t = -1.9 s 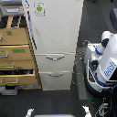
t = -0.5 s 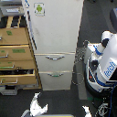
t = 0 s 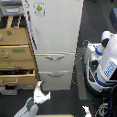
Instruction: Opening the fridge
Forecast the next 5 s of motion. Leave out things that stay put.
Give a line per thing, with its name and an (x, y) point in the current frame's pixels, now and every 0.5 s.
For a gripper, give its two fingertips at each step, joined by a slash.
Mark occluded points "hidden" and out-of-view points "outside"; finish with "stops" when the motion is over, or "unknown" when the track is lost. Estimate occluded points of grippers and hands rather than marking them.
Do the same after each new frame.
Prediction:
left gripper: (43, 81)/(50, 91) (43, 74)/(50, 83) (42, 66)/(50, 72) (38, 57)/(47, 61) (34, 52)/(43, 55) (31, 47)/(40, 51) (31, 42)/(40, 44) (30, 39)/(39, 40) (29, 37)/(37, 37) (29, 37)/(36, 37) (31, 38)/(35, 38)

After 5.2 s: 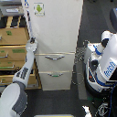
white fridge door: (54, 24) (54, 24) (54, 28) (53, 31) (54, 34) (55, 35) (58, 38) (70, 44) (86, 46) (93, 44) (96, 41)
left gripper: (32, 38)/(34, 38) (32, 38)/(34, 38) (36, 49)/(39, 49) (39, 59)/(43, 60) (39, 63)/(42, 65) (37, 65)/(39, 69) (36, 68)/(37, 74) (34, 70)/(36, 79) (42, 68)/(46, 82) (71, 72)/(74, 89) (102, 80)/(106, 101)

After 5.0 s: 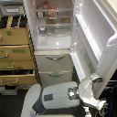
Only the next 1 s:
white fridge door: (96, 41) (100, 37) (101, 35)
left gripper: (102, 80)/(106, 101) (115, 66)/(115, 84) (79, 61)/(85, 75)

